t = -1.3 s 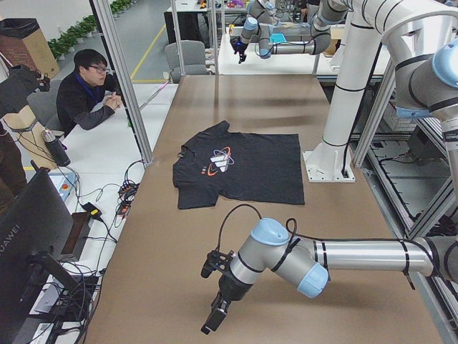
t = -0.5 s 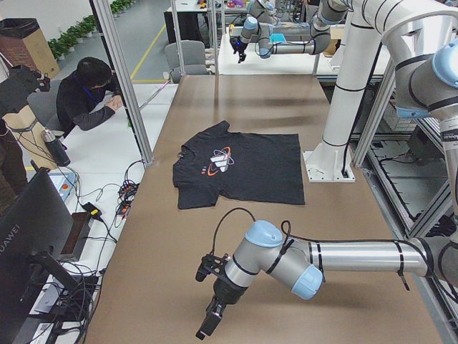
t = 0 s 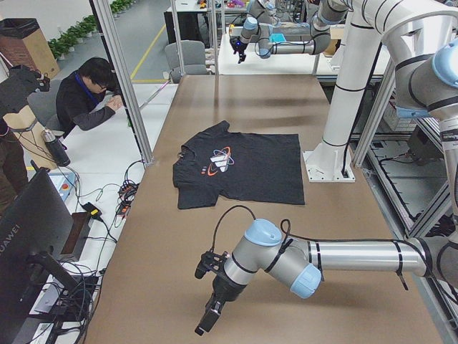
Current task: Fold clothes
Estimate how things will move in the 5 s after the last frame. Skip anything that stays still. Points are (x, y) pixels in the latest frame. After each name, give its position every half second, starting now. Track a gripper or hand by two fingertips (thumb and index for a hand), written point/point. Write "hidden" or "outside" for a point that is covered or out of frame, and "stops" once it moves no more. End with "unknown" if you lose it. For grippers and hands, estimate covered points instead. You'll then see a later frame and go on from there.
left gripper: (198, 335)/(198, 330) (188, 307)/(187, 302) (177, 279)/(176, 275) (168, 252)/(167, 248) (166, 229)/(165, 225) (165, 210)/(164, 207) (167, 208)/(167, 204) (170, 206)/(169, 202) stops
right gripper: (239, 63)/(242, 62) (233, 64)/(235, 63) (226, 65)/(229, 64) (221, 68)/(223, 67) (217, 82)/(219, 81) (215, 96)/(218, 95) (218, 107)/(221, 106) (221, 118)/(224, 118) stops

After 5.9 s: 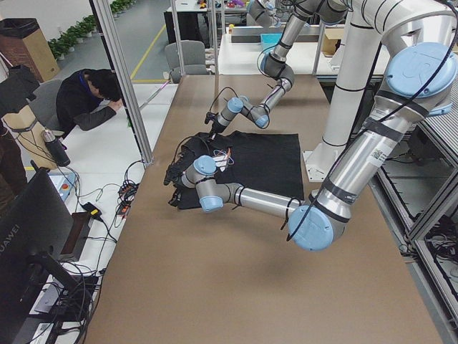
left gripper: (171, 206)/(170, 203) (172, 206)/(172, 202) (176, 209)/(175, 205) (181, 213)/(180, 209) (185, 215)/(184, 212) (188, 214)/(186, 210) (189, 209)/(188, 206) (193, 200)/(192, 197) (201, 184)/(199, 182) (209, 169)/(207, 167) (210, 163)/(208, 161)
right gripper: (210, 139)/(212, 139) (209, 137)/(211, 137) (211, 134)/(213, 134) (213, 132)/(216, 132) stops

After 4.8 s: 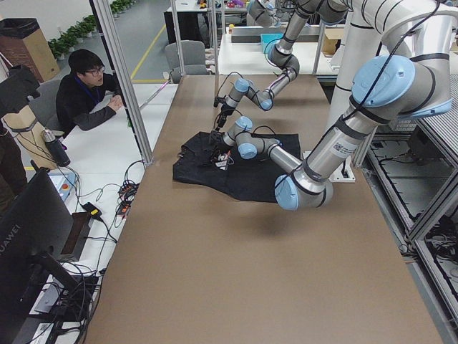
left gripper: (213, 161)/(211, 159) (207, 165)/(206, 163) (197, 170)/(195, 168) (183, 176)/(181, 174) (177, 178)/(175, 176) (177, 178)/(175, 176) (178, 177)/(176, 175) (174, 181)/(172, 179) (171, 184)/(169, 182) (176, 185)/(174, 183) (191, 183)/(189, 180)
right gripper: (216, 130)/(218, 130) (216, 130)/(218, 130) (216, 130)/(218, 130) (216, 130)/(218, 130) (216, 130)/(218, 130) (216, 131)/(218, 131) (216, 131)/(218, 131) (216, 131)/(219, 131) (217, 132)/(219, 132) (220, 130)/(222, 130) (226, 126)/(228, 126)

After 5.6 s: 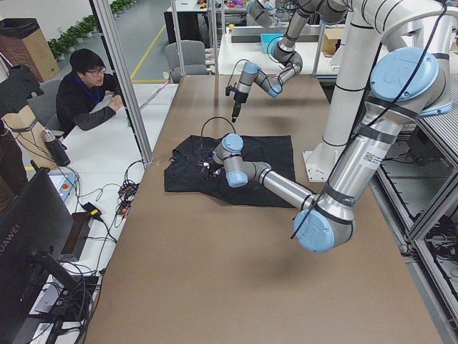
left gripper: (209, 180)/(207, 177) (228, 190)/(226, 187) (241, 197)/(238, 195) (241, 199)/(239, 197) (242, 201)/(239, 199) (242, 203)/(239, 201) (242, 203)/(239, 201) (243, 204)/(240, 202) (249, 207)/(246, 205) (256, 209)/(252, 208) (274, 203)/(271, 201)
right gripper: (233, 122)/(235, 122) (248, 121)/(250, 121) (261, 122)/(263, 122) (269, 126)/(272, 126) (278, 131)/(280, 131) (285, 134)/(287, 134) (285, 135)/(287, 135) (286, 136)/(288, 136) (286, 134)/(288, 134) (286, 133)/(288, 133) (282, 131)/(284, 131)

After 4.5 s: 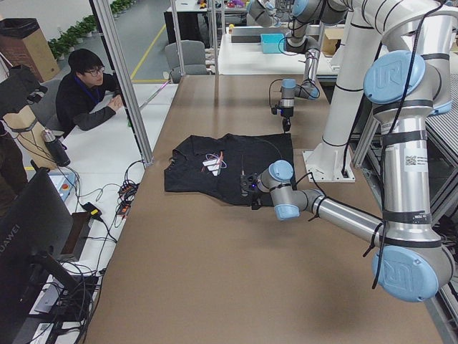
black printed T-shirt: (234, 169) (234, 169) (234, 169) (234, 169) (234, 169) (235, 168) (238, 164) (242, 160) (246, 157) (250, 158) (243, 163)
left gripper: (256, 209)/(253, 208) (274, 203)/(271, 201) (285, 206)/(281, 204) (293, 212)/(290, 210) (300, 217)/(296, 214) (298, 211)/(295, 208) (297, 195)/(295, 193) (296, 180)/(294, 177) (296, 166)/(293, 164) (296, 166)/(294, 163) (279, 163)/(277, 160)
right gripper: (286, 133)/(288, 133) (282, 131)/(284, 131) (281, 131)/(283, 131) (280, 131)/(282, 131) (280, 131)/(282, 131) (281, 129)/(283, 129) (286, 123)/(288, 123) (291, 116)/(293, 116) (295, 110)/(297, 110) (293, 108)/(295, 108) (271, 115)/(273, 115)
hand on the right: (117, 95)/(119, 100) (117, 95)/(119, 100) (117, 95)/(119, 100) (117, 95)/(119, 100) (113, 89)/(115, 92) (101, 66)/(99, 61) (102, 67)/(100, 62) (103, 68)/(101, 62) stops

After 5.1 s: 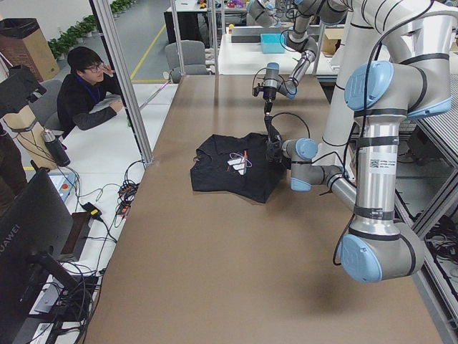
black printed T-shirt: (241, 164) (237, 163) (232, 162) (229, 161) (228, 161) (227, 161) stops
left gripper: (275, 162)/(273, 160) (258, 172)/(256, 170) (241, 182)/(239, 180) (229, 188)/(227, 186) (226, 186)/(224, 184) (223, 184)/(220, 182) (222, 185)/(219, 183) (221, 187)/(218, 185) (219, 187)/(217, 185) (218, 185)/(216, 183) (216, 183)/(214, 181)
right gripper: (266, 116)/(268, 116) (253, 116)/(255, 116) (240, 116)/(242, 117) (230, 116)/(232, 116) (225, 115)/(227, 116) (220, 114)/(223, 115) (220, 113)/(222, 114) (219, 113)/(222, 114) (219, 112)/(221, 113) (217, 112)/(219, 113) (215, 112)/(217, 113)

